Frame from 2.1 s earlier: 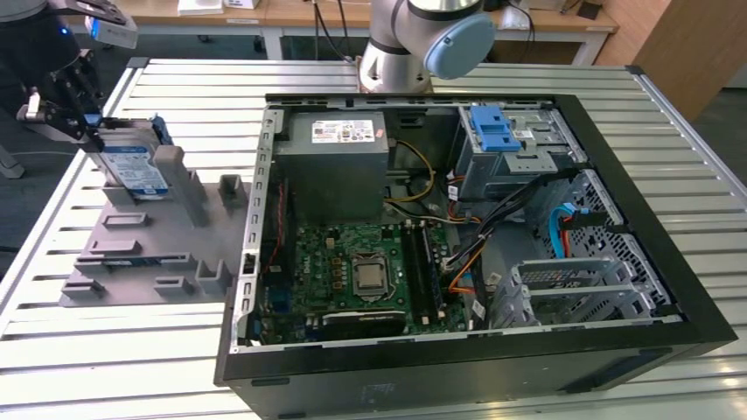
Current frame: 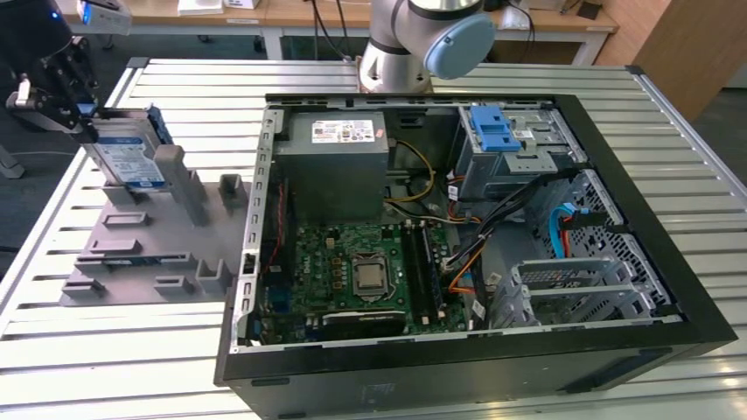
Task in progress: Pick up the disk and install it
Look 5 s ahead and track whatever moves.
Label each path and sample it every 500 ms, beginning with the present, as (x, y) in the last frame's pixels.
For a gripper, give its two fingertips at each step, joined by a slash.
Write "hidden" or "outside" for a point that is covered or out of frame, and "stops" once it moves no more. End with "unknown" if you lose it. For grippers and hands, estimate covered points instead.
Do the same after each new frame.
hard disk in blue caddy: (133, 154) (132, 152) (131, 151) (130, 149) (129, 145) (128, 143) (127, 142) (126, 139) (124, 137) stops
gripper: (97, 127)/(89, 142) (97, 127)/(89, 141) (96, 125)/(88, 139) (94, 121)/(85, 136) (92, 118)/(83, 133) (91, 116)/(82, 131) (89, 115)/(81, 129) (88, 113)/(79, 127) (87, 110)/(78, 125) stops

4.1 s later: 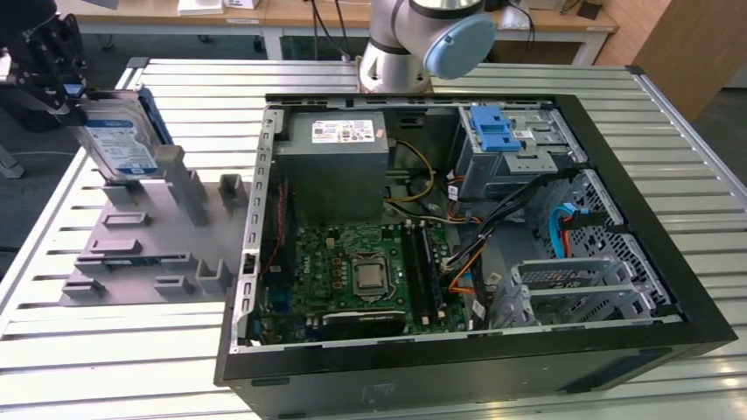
hard disk in blue caddy: (124, 136) (123, 134) (122, 132) (121, 131) (121, 129) (120, 127) (118, 125) (116, 122) stops
gripper: (87, 110)/(78, 125) (85, 108)/(77, 123) (84, 106)/(75, 121) (83, 104)/(74, 119) (82, 102)/(73, 117) (81, 100)/(72, 115) (79, 98)/(70, 113) (78, 96)/(69, 111) (77, 94)/(67, 109) stops

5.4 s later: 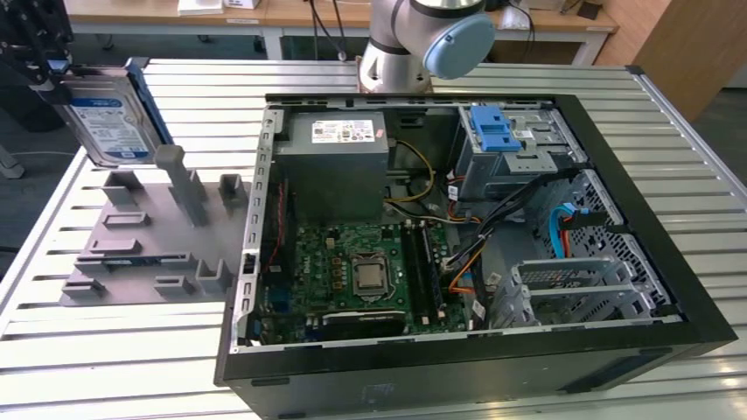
hard disk in blue caddy: (113, 117) (113, 115) (112, 113) (110, 110) (109, 109) (109, 107) (107, 105) (106, 103) (105, 100) stops
gripper: (73, 89)/(64, 103) (72, 87)/(63, 101) (71, 85)/(61, 100) (70, 83)/(60, 98) (69, 81)/(59, 96) (68, 79)/(58, 94) (66, 77)/(56, 92) (65, 75)/(54, 89) (63, 72)/(52, 86) (61, 69)/(51, 84) (60, 67)/(49, 81)

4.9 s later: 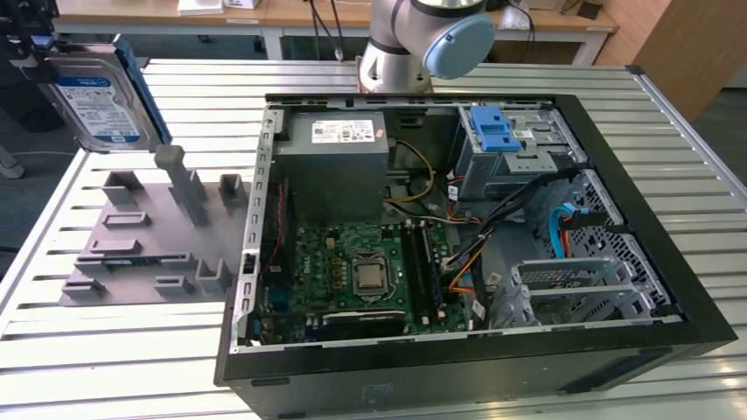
hard disk in blue caddy: (103, 97) (101, 94) (100, 91) (99, 89) (97, 87) (96, 85) (96, 83) (94, 80) (93, 78) stops
gripper: (60, 67)/(49, 82) (58, 65)/(48, 79) (57, 62)/(46, 77) (55, 59)/(44, 74) (53, 56)/(42, 71) (51, 53)/(40, 68) (50, 51)/(38, 66) (48, 49)/(37, 63) (47, 46)/(35, 61) stops

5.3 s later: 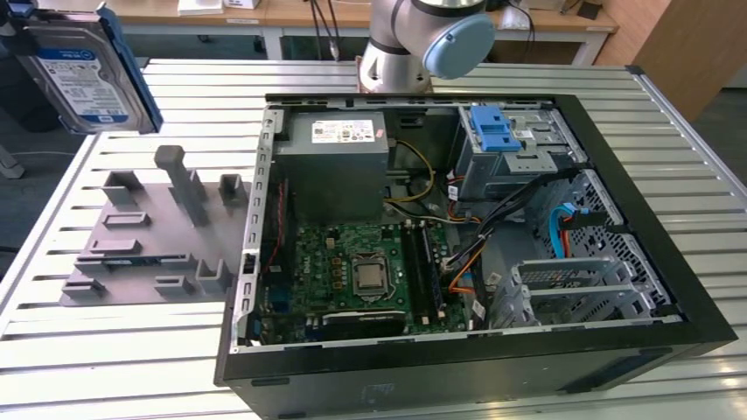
hard disk in blue caddy: (90, 72) (89, 70) (88, 68) (87, 66) (86, 64) (85, 63) (84, 62) (84, 60) (83, 59) stops
gripper: (43, 40)/(31, 54) (41, 38)/(29, 52) (40, 35)/(27, 49) (38, 33)/(26, 47) (37, 30)/(24, 45) (36, 30)/(24, 44) (36, 29)/(23, 43) (35, 27)/(22, 41) (34, 26)/(21, 40) (32, 23)/(19, 37) (31, 20)/(17, 34)

